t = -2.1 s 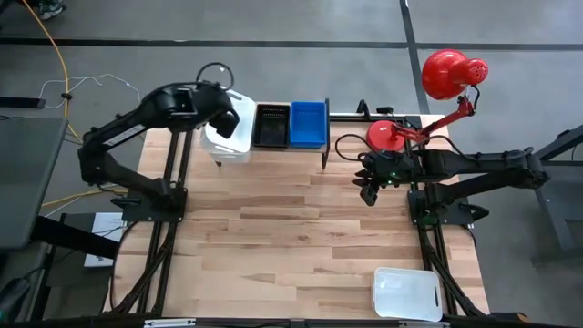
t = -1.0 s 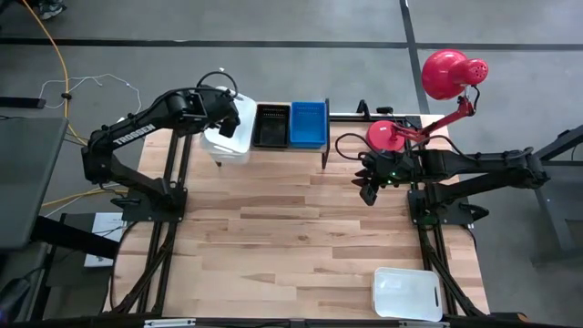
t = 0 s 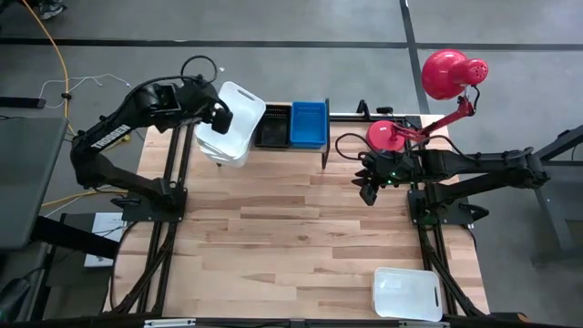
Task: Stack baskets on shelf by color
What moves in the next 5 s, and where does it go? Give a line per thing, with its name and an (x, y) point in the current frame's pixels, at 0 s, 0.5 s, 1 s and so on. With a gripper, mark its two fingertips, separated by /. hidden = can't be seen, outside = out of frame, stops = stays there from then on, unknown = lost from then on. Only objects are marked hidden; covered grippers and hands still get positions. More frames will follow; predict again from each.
robot's left gripper: (211, 106)/(211, 106) (207, 111)/(207, 111) (209, 112)/(209, 112) (208, 111)/(208, 112) (207, 110)/(213, 112) (219, 118)/(222, 123) (229, 179)/(229, 179) (231, 163)/(231, 163) (235, 154)/(235, 154) (240, 152)/(240, 152) (246, 187)/(246, 187)
robot's right gripper: (352, 181)/(355, 175) (350, 180)/(353, 175) (349, 180)/(352, 174) (349, 180)/(352, 174) (349, 180)/(352, 174) (349, 180)/(352, 174) (349, 179)/(352, 174) (349, 179)/(352, 174) (349, 179)/(352, 174) (349, 179)/(352, 174) (344, 204)/(344, 197)

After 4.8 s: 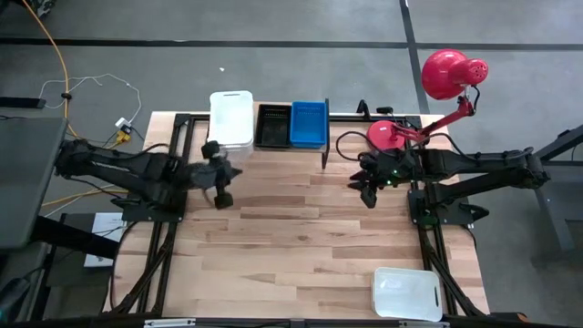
white plastic basket: (406, 293) (406, 293) (406, 293) (406, 293) (406, 293) (383, 276) (346, 242) (319, 210) (319, 204) (311, 202) (311, 202)
robot's left gripper: (242, 171)/(242, 171) (247, 204)/(247, 204) (249, 206)/(249, 206) (249, 206)/(249, 206) (249, 208)/(249, 208) (248, 200)/(248, 200) (243, 203)/(243, 203) (243, 205)/(243, 205) (244, 205)/(244, 205) (244, 205)/(244, 205) (267, 197)/(267, 199)
robot's right gripper: (348, 184)/(350, 179) (360, 236)/(360, 229) (386, 279)/(389, 272) (395, 274)/(397, 266) (396, 274)/(398, 266) (386, 263)/(386, 262) (352, 215)/(352, 215) (331, 197)/(331, 197) (332, 194)/(334, 194) (329, 190)/(335, 187) (353, 192)/(361, 187)

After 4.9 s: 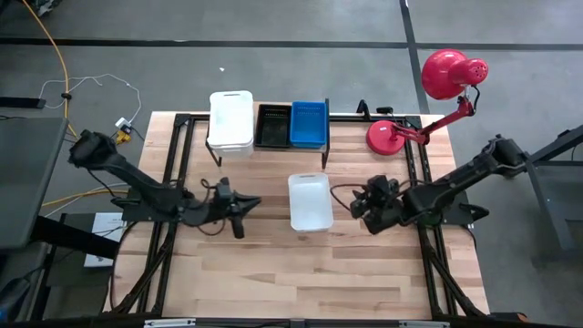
white plastic basket: (311, 202) (311, 202) (311, 202) (309, 203) (300, 207) (286, 208) (264, 166) (242, 123) (227, 98) (229, 106) (229, 113)
robot's left gripper: (260, 198)/(261, 199) (284, 181)/(290, 191) (287, 187)/(296, 194) (286, 193)/(294, 198) (289, 196)/(291, 197) (290, 193)/(290, 193) (234, 102)/(234, 102) (209, 79)/(209, 79) (206, 87)/(206, 87) (206, 95)/(206, 95) (210, 104)/(210, 104)

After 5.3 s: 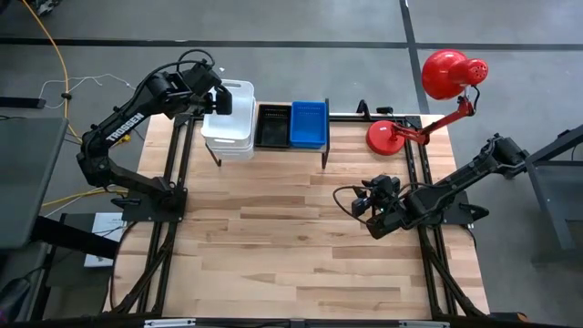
robot's left gripper: (208, 104)/(208, 104) (212, 103)/(213, 103) (212, 102)/(220, 103) (211, 95)/(221, 97) (228, 100)/(236, 103) (257, 114)/(266, 120) (259, 116)/(268, 121) (252, 113)/(262, 117) (253, 116)/(261, 119) (256, 117)/(259, 118) (255, 113)/(255, 113)

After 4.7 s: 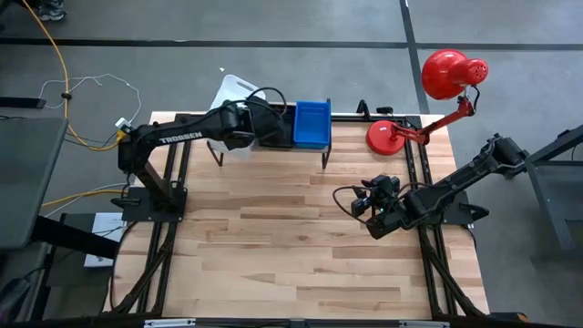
robot's left gripper: (257, 115)/(257, 115) (256, 110)/(256, 110) (257, 111)/(257, 111) (257, 114)/(258, 115) (260, 107)/(267, 111) (257, 123)/(259, 126) (238, 176)/(238, 176) (245, 176)/(245, 176) (249, 164)/(249, 164) (253, 155)/(253, 155) (265, 180)/(265, 180)

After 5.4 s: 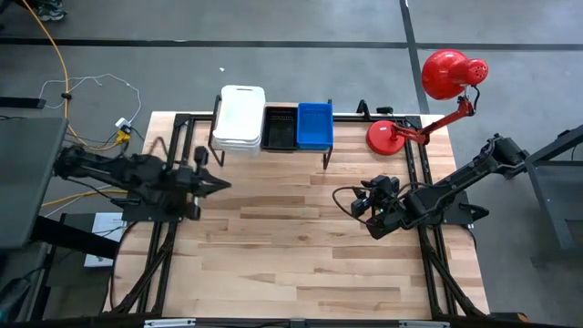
robot's right gripper: (352, 187)/(360, 182) (351, 187)/(358, 183) (350, 190)/(358, 185) (351, 190)/(358, 185) (365, 187)/(366, 187) (350, 167)/(350, 167) (354, 170)/(354, 170) (372, 163)/(372, 163) (370, 169)/(370, 169) (373, 171)/(373, 171) (370, 182)/(370, 182)

